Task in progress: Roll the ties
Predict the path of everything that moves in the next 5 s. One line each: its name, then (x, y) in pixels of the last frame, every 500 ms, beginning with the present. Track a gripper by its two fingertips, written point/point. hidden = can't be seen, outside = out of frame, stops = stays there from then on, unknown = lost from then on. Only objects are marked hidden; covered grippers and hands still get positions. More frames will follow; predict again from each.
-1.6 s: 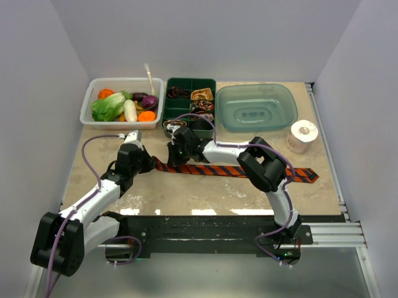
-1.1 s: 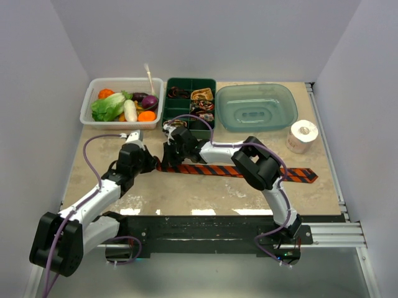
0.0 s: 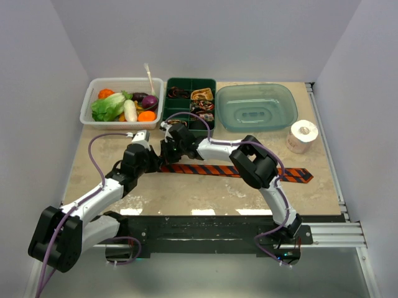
robot's left gripper: (161, 160)/(161, 160) (162, 160)/(162, 160) (166, 163)/(167, 163) (167, 164)/(174, 164) (173, 162)/(174, 162) (174, 165)/(174, 165) (174, 161)/(175, 161) (164, 161)/(168, 160) (156, 162)/(165, 159) (161, 166)/(169, 163) (162, 167)/(170, 163)
robot's right gripper: (159, 165)/(159, 165) (169, 162)/(169, 162) (175, 156)/(175, 156) (178, 160)/(178, 160) (176, 159)/(176, 159) (174, 159)/(174, 159) (174, 158)/(174, 158) (169, 161)/(169, 161) (173, 162)/(173, 162) stops

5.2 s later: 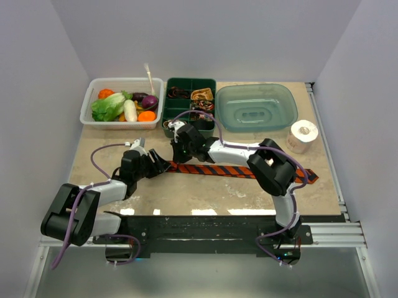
orange and navy striped tie: (238, 171) (237, 171) (236, 172) (234, 172) (230, 172) (225, 172) stops
robot's left gripper: (162, 167)/(170, 163) (161, 166)/(170, 163) (164, 166)/(169, 163) (164, 166)/(165, 165) (157, 159)/(158, 159) (154, 158)/(155, 158) (157, 157)/(159, 157) (155, 158)/(156, 158) (153, 159)/(154, 159) (154, 160)/(155, 159) (159, 160)/(161, 160)
robot's right gripper: (174, 159)/(174, 159) (176, 164)/(176, 164) (177, 165)/(177, 165) (175, 165)/(175, 165) (165, 166)/(165, 166) (162, 166)/(162, 166) (160, 166)/(160, 166) (156, 167)/(156, 167) (158, 168)/(158, 168) (165, 166)/(165, 166) (174, 158)/(174, 158)

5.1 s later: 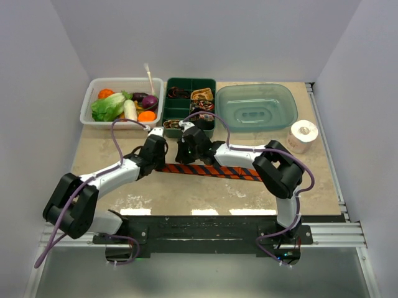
robot's left gripper: (161, 161)/(162, 161) (167, 165)/(168, 165) (162, 164)/(174, 166) (162, 165)/(173, 167) (148, 161)/(167, 162) (144, 152)/(161, 147) (149, 157)/(163, 150) (148, 162)/(161, 156) (150, 169)/(162, 163) (156, 174)/(163, 171) (160, 170)/(162, 169)
robot's right gripper: (176, 160)/(176, 160) (178, 160)/(178, 160) (180, 162)/(180, 162) (177, 162)/(177, 162) (167, 158)/(167, 158) (163, 165)/(163, 165) (167, 165)/(167, 165) (164, 161)/(164, 161) (169, 170)/(169, 170) stops

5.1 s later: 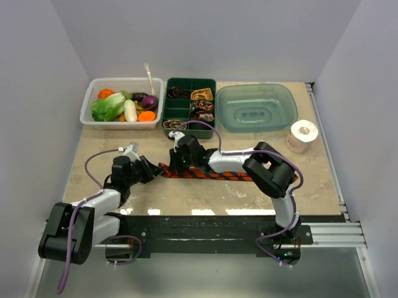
orange and navy striped tie: (224, 175) (221, 174) (218, 174) (215, 174) (216, 175) (220, 176) (222, 176) stops
robot's left gripper: (161, 170)/(163, 169) (160, 162)/(162, 162) (156, 165)/(158, 165) (156, 165)/(159, 165) (158, 167)/(161, 167) (163, 168)/(166, 168) (170, 172)/(172, 172) (169, 172)/(181, 175) (167, 167)/(184, 169) (151, 166)/(170, 164) (154, 170)/(170, 166)
robot's right gripper: (169, 170)/(169, 170) (166, 168)/(166, 168) (166, 169)/(166, 169) (162, 172)/(162, 172) (162, 172)/(162, 172) (175, 156)/(175, 156) (184, 159)/(184, 159) (184, 160)/(184, 160) (179, 162)/(179, 162) (169, 166)/(169, 166) (176, 173)/(176, 173)

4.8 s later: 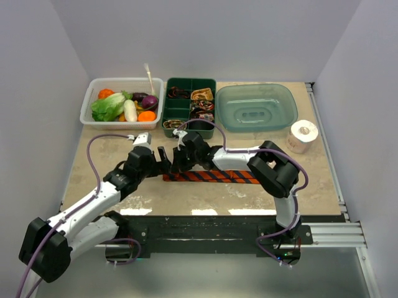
orange and navy striped tie: (222, 176) (225, 178) (226, 179) (226, 179) (226, 179) (225, 178) (222, 178) (219, 177) (216, 177) (214, 176) (210, 176)
robot's left gripper: (151, 166)/(170, 163) (159, 174)/(174, 170) (161, 174)/(175, 170) (162, 179)/(175, 175) (168, 180)/(177, 176) (171, 180)/(175, 178) (166, 172)/(169, 171) (161, 164)/(165, 164) (160, 167)/(164, 166) stops
robot's right gripper: (171, 171)/(171, 171) (177, 174)/(177, 174) (176, 168)/(176, 168) (181, 176)/(181, 176) (181, 178)/(181, 178) (180, 178)/(180, 178) (171, 172)/(171, 172) (170, 173)/(170, 173) (170, 173)/(170, 173) (169, 172)/(169, 172) (164, 173)/(164, 173)

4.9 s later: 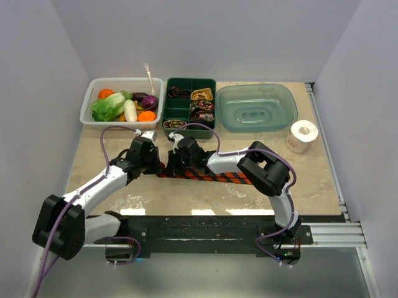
robot's left gripper: (158, 168)/(161, 167) (158, 168)/(162, 168) (156, 168)/(160, 169) (154, 167)/(158, 168) (155, 171)/(159, 172) (161, 173)/(165, 174) (166, 172)/(177, 175) (157, 161)/(174, 161) (145, 168)/(162, 163) (153, 174)/(167, 170) (156, 176)/(167, 172)
robot's right gripper: (165, 173)/(165, 173) (164, 173)/(164, 173) (163, 174)/(163, 174) (170, 169)/(170, 169) (183, 162)/(183, 162) (185, 164)/(185, 164) (185, 164)/(185, 164) (174, 166)/(174, 166) (168, 173)/(168, 173) (169, 173)/(169, 173) (169, 169)/(169, 169)

